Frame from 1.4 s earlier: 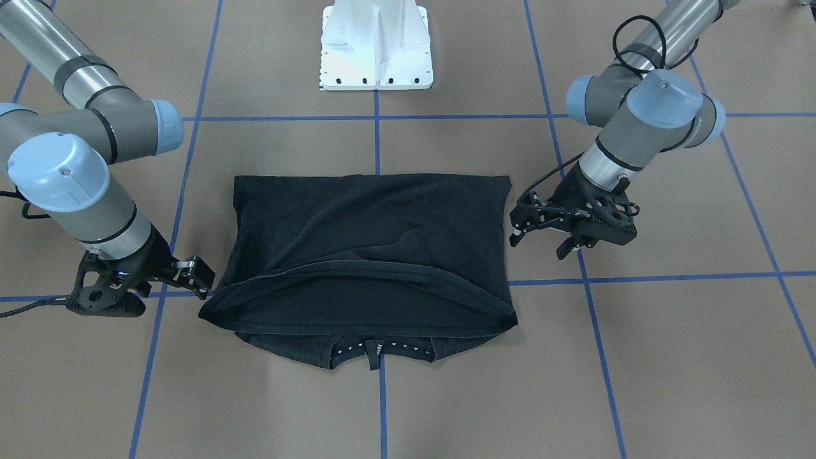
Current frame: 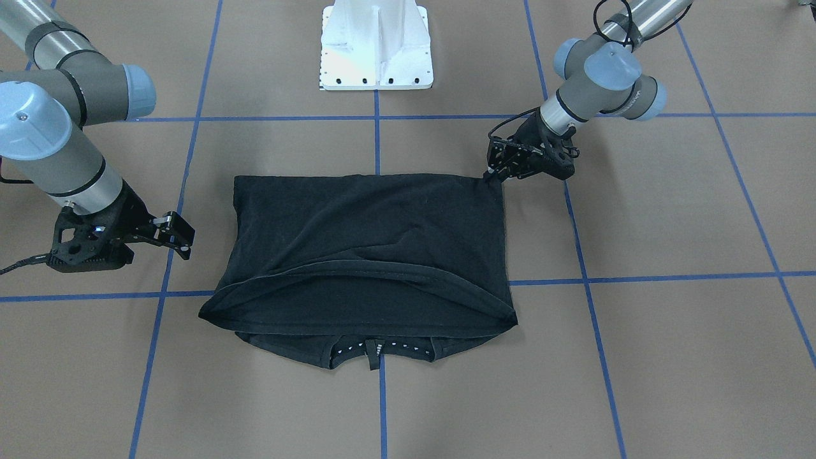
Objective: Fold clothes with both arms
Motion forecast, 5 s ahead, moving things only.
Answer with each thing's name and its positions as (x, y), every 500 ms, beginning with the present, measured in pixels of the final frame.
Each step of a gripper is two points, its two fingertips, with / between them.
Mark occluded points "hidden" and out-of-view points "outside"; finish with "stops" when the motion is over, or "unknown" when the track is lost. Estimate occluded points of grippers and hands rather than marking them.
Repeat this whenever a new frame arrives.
dark T-shirt: (367, 265) (382, 275) (397, 286) (412, 297) (427, 312) (442, 328) stops
robot's left gripper: (495, 184)/(482, 179) (493, 183)/(493, 182) (528, 217)/(527, 217) (587, 329)/(586, 329) (602, 403)/(600, 402) (624, 420)/(597, 409) (648, 388)/(596, 361) (647, 378)/(595, 350) (645, 371)/(594, 343) stops
robot's right gripper: (187, 257)/(134, 261) (187, 257)/(135, 261) (187, 258)/(135, 261) (189, 258)/(136, 261) (190, 258)/(137, 261) (197, 262)/(145, 265) (248, 294)/(199, 290) (308, 302)/(263, 295) (334, 287)/(295, 281) (342, 277)/(307, 273) (339, 274)/(313, 271)

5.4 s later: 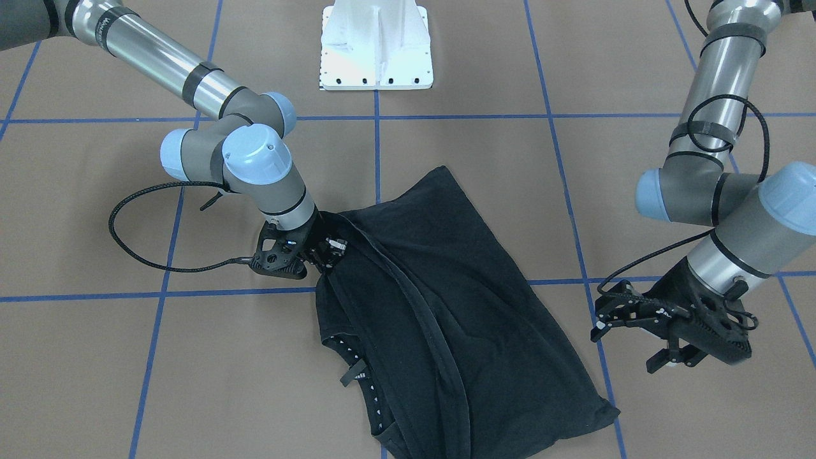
dark T-shirt: (445, 331) (438, 312) (432, 293) (424, 274) (410, 258) (400, 247) stops
robot's left gripper: (645, 367)/(593, 339) (645, 367)/(594, 339) (646, 365)/(595, 337) (634, 354)/(586, 329) (628, 348)/(581, 324) (615, 343)/(569, 319) (609, 339)/(564, 314) stops
robot's right gripper: (333, 273)/(319, 271) (326, 266)/(325, 266) (338, 218)/(337, 218) (353, 157)/(351, 157) (330, 144)/(328, 144) (339, 146)/(318, 146) (381, 136)/(340, 140) (380, 137)/(366, 139) (376, 139)/(363, 141) (376, 136)/(353, 139) (374, 134)/(355, 137)

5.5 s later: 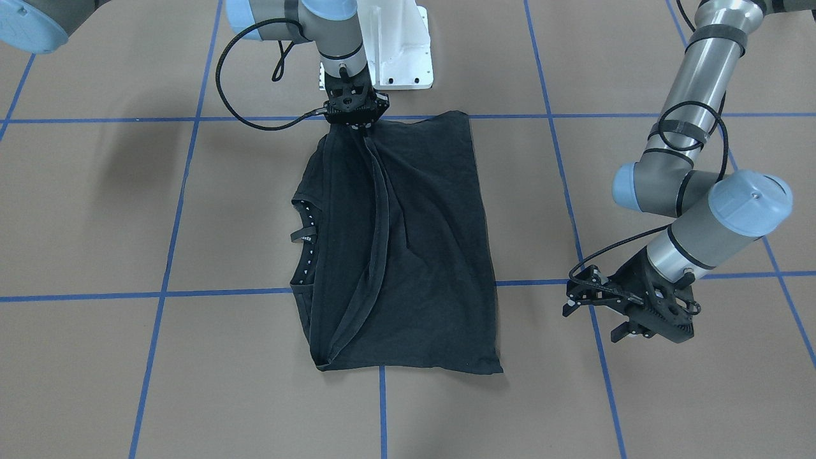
dark T-shirt: (400, 247) (398, 245) (391, 241) (384, 237) stops
robot's left gripper: (609, 337)/(565, 313) (609, 337)/(565, 313) (609, 337)/(564, 313) (599, 331)/(555, 309) (538, 253)/(500, 236) (483, 162)/(452, 149) (457, 115)/(431, 109) (453, 112)/(429, 109) (448, 113)/(424, 110) (445, 115)/(423, 112) (436, 114)/(426, 113)
robot's right gripper: (363, 138)/(363, 138) (330, 135)/(330, 135) (304, 135)/(304, 135) (316, 135)/(293, 137) (311, 150)/(268, 149) (290, 143)/(248, 140) stops

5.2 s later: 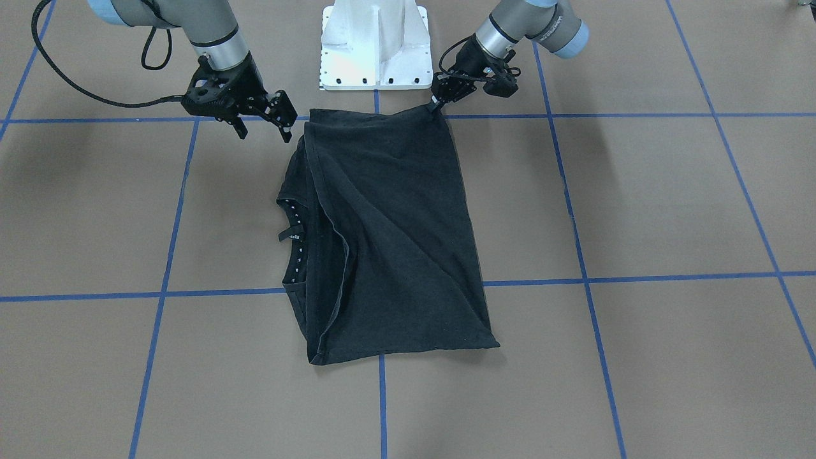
dark T-shirt: (384, 237) (384, 237) (384, 237) (384, 237) (384, 237) (383, 233) (382, 219) (380, 206) (380, 200) stops
robot's left gripper: (430, 113)/(429, 112) (429, 111)/(428, 111) (429, 111)/(428, 111) (429, 110)/(428, 110) (429, 111)/(428, 110) (429, 110)/(427, 110) (427, 106)/(426, 105) (428, 81)/(426, 80) (432, 34)/(431, 33) (426, 57)/(424, 56) (424, 112)/(422, 111)
robot's right gripper: (288, 144)/(247, 140) (316, 148)/(279, 143) (322, 144)/(290, 138) (318, 146)/(292, 142) (309, 147)/(302, 146) (306, 147)/(302, 146) (309, 140)/(308, 140) (306, 113)/(305, 113) (296, 74)/(295, 74) (305, 113)/(304, 112) (299, 169)/(298, 169)

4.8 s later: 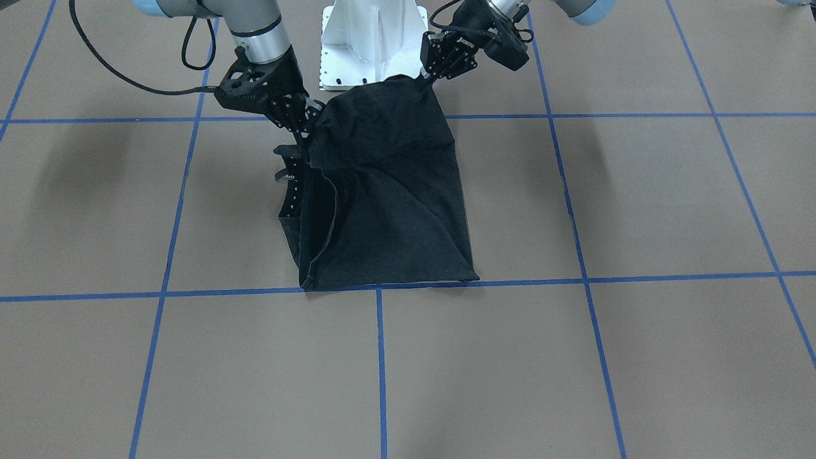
dark T-shirt: (379, 191) (379, 208) (379, 225) (379, 238) (379, 244) stops
robot's left gripper: (419, 91)/(417, 91) (435, 146)/(433, 146) (444, 187)/(442, 187) (457, 219)/(455, 219) (469, 237)/(467, 237) (472, 243)/(462, 242) (513, 243)/(471, 233) (523, 245)/(480, 234) (523, 245)/(480, 233) stops
robot's right gripper: (306, 150)/(305, 150) (295, 193)/(293, 193) (303, 222)/(302, 221) (311, 255)/(309, 255) (309, 279)/(308, 279) (314, 293)/(305, 290) (354, 270)/(311, 260) (377, 209)/(351, 205) (363, 211)/(363, 211) (362, 239)/(362, 239) (359, 285)/(359, 285)

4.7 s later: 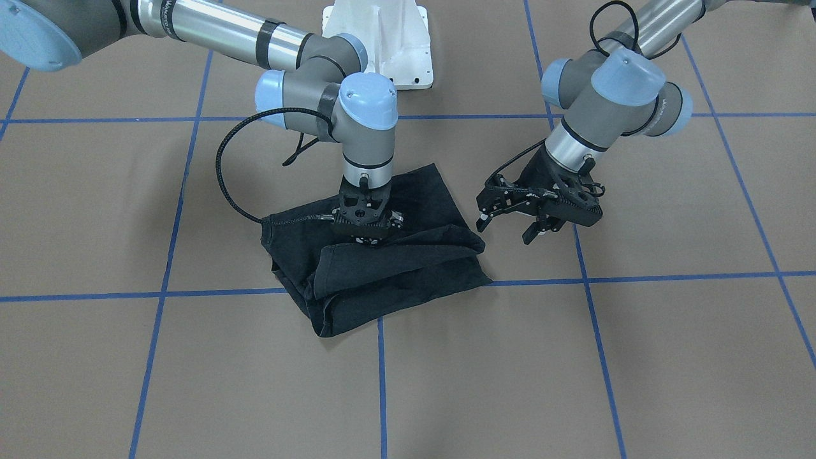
robot's left gripper: (522, 242)/(480, 230) (521, 238)/(479, 226) (521, 234)/(479, 221) (554, 233)/(511, 219) (643, 234)/(591, 218) (795, 232)/(730, 215) outside/(815, 204) outside outside outside outside
robot's right gripper: (365, 253)/(365, 253) (353, 306)/(353, 306) (346, 335)/(346, 335) (315, 328)/(305, 327) (208, 278)/(162, 279) (51, 228)/outside outside outside stops

